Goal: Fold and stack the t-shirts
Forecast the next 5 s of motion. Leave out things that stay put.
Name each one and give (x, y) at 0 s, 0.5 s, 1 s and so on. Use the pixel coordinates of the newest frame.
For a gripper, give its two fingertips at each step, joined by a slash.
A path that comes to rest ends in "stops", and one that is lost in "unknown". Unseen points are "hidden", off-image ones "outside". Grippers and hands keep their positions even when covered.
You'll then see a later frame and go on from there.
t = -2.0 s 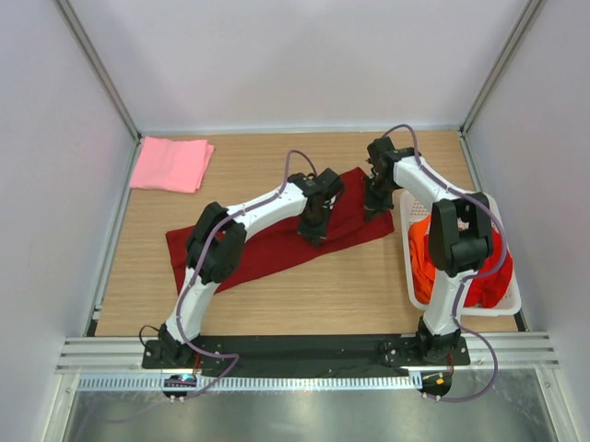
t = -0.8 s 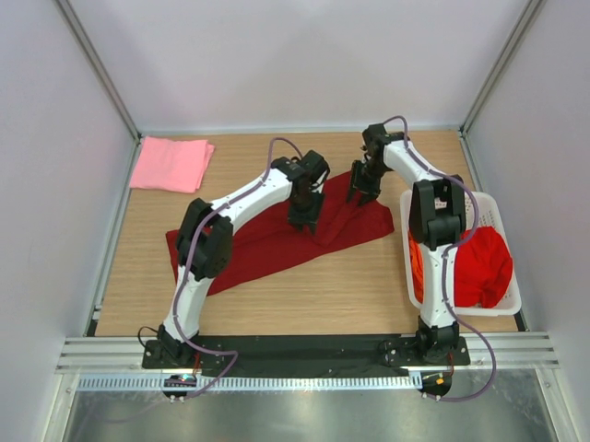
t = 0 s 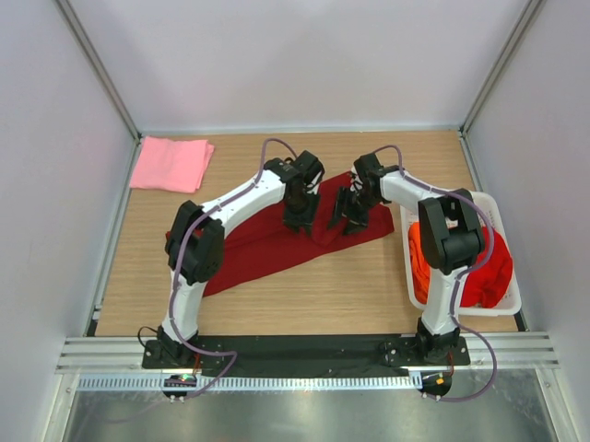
dark red t-shirt: (279, 236) (279, 236) (279, 236) (279, 236) (279, 236) (279, 236) (279, 236) (279, 236) (279, 236) (279, 231) (278, 222)
robot's left gripper: (300, 234)/(310, 235) (297, 234)/(307, 235) (301, 231)/(311, 232) (314, 227)/(324, 227) (305, 225)/(315, 225) (305, 230)/(306, 230) (301, 230)/(310, 231) (289, 204)/(308, 205) (238, 210)/(259, 209) (211, 225)/(235, 223) (221, 244)/(231, 244)
robot's right gripper: (329, 228)/(342, 234) (317, 223)/(326, 229) (305, 190)/(314, 202) (347, 207)/(355, 212) (354, 208)/(363, 212) (361, 211)/(361, 211) (365, 212)/(366, 212) (348, 201)/(369, 207) (333, 205)/(354, 217) (325, 182)/(347, 189) (325, 162)/(352, 165)

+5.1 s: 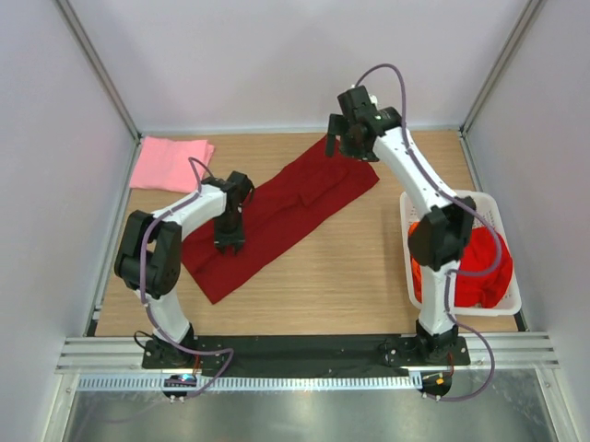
dark red t-shirt: (277, 219) (277, 220) (299, 237) (305, 239) (302, 233) (299, 227) stops
robot's left gripper: (226, 254)/(234, 253) (233, 265)/(240, 265) (287, 290)/(296, 290) (297, 261)/(318, 260) (240, 246)/(259, 241) (233, 277)/(248, 271) (238, 284)/(251, 278) (237, 294)/(251, 289) (237, 310)/(250, 305) (234, 301)/(249, 295) (241, 306)/(252, 300)
robot's right gripper: (331, 157)/(361, 160) (342, 224)/(372, 225) (357, 219)/(388, 220) (345, 208)/(374, 211) (318, 187)/(344, 190) (292, 173)/(316, 170) (294, 159)/(322, 159) (322, 271)/(349, 272) (325, 294)/(345, 299) (325, 304)/(341, 310) (319, 305)/(333, 312)

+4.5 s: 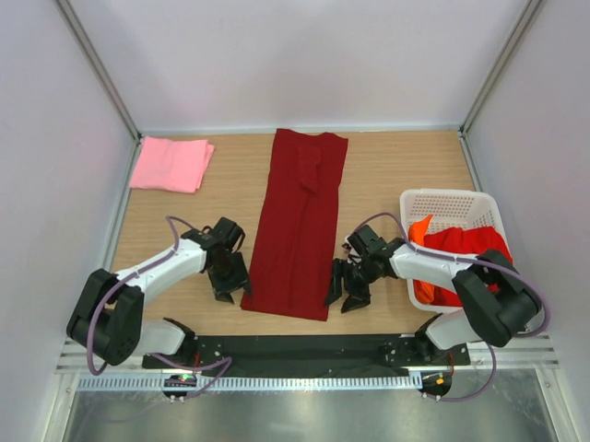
dark red t-shirt: (298, 226) (298, 226) (300, 226) (306, 224) (306, 210) (306, 199) (306, 193) stops
robot's left gripper: (235, 301)/(250, 294) (242, 306)/(253, 301) (253, 306)/(254, 306) (267, 313)/(268, 313) (272, 289)/(272, 289) (271, 233)/(271, 233) (276, 206)/(276, 206) (276, 208)/(276, 208) (278, 200)/(278, 199) (270, 201)/(279, 198) (245, 194)/(261, 190)
robot's right gripper: (325, 305)/(341, 310) (318, 305)/(332, 312) (330, 308)/(330, 308) (350, 309)/(350, 309) (347, 288)/(347, 288) (345, 234)/(345, 234) (342, 211)/(342, 211) (341, 205)/(341, 205) (340, 204)/(340, 204) (338, 186)/(341, 189) (319, 190)/(335, 194)

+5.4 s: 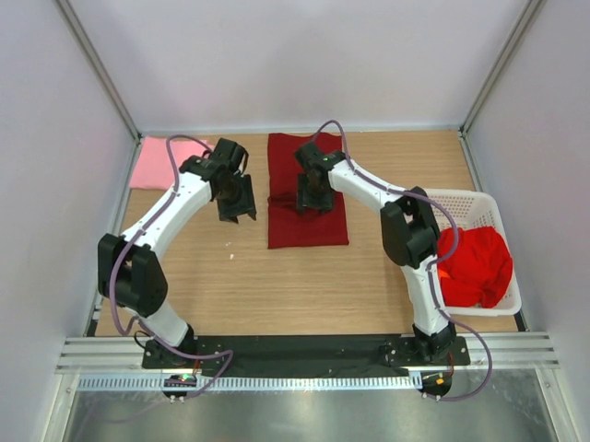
dark red t-shirt: (307, 191) (306, 187) (306, 186) (306, 191) (305, 206) (304, 221) (305, 233) stops
robot's left gripper: (239, 221)/(254, 217) (238, 230)/(252, 227) (271, 199)/(280, 196) (282, 211)/(291, 210) (272, 231)/(282, 231) (268, 277)/(280, 277) (262, 244)/(272, 243) (267, 240)/(273, 239) (265, 238)/(269, 238) (259, 227)/(268, 226) (257, 234)/(266, 232)
robot's right gripper: (303, 213)/(319, 214) (298, 190)/(314, 190) (309, 186)/(327, 189) (320, 221)/(338, 222) (318, 237)/(337, 235) (326, 278)/(345, 274) (326, 243)/(341, 242) (334, 234)/(335, 234) (336, 232)/(337, 232) (335, 228)/(343, 229) (334, 224)/(342, 225)

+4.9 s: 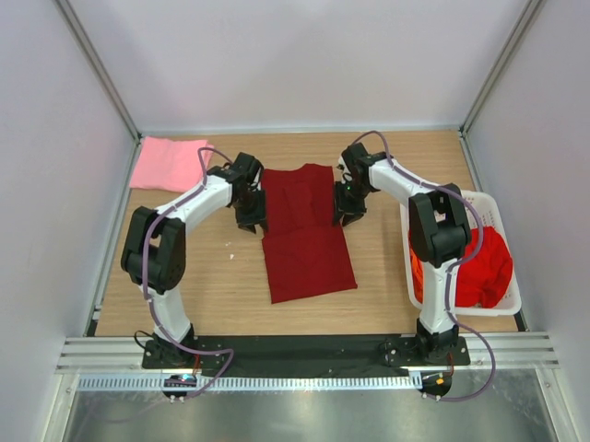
robot's left gripper: (257, 232)/(267, 230) (253, 238)/(268, 236) (254, 238)/(267, 236) (255, 238)/(267, 236) (262, 239)/(269, 237) (289, 231)/(291, 231) (311, 231)/(311, 231) (310, 226)/(310, 225) (318, 223)/(318, 223) (313, 226)/(316, 225) (286, 212)/(301, 209)
robot's right gripper: (334, 224)/(342, 225) (333, 227)/(340, 228) (338, 227)/(338, 227) (342, 223)/(342, 223) (346, 226)/(346, 226) (343, 221)/(360, 221) (349, 232)/(365, 233) (348, 234)/(363, 235) (348, 233)/(362, 234) (348, 244)/(365, 245) (345, 254)/(367, 256)

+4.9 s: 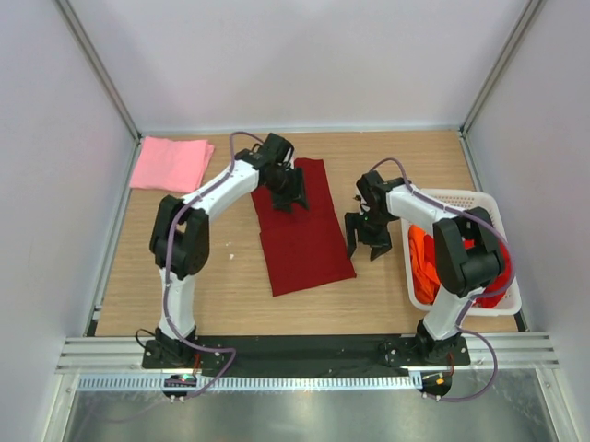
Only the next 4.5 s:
robot's left gripper: (294, 212)/(309, 209) (257, 252)/(272, 249) (260, 278)/(272, 272) (267, 281)/(276, 275) (274, 282)/(281, 277) (277, 281)/(278, 281) (277, 281)/(278, 281) (275, 280)/(275, 280) (269, 288)/(269, 288) (263, 268)/(264, 268)
robot's right gripper: (349, 257)/(370, 259) (336, 244)/(355, 245) (340, 258)/(357, 259) (339, 260)/(354, 262) (340, 262)/(355, 264) (340, 263)/(356, 265) (335, 262)/(345, 264) (339, 264)/(339, 264) (335, 270)/(335, 270) (333, 261)/(333, 261)

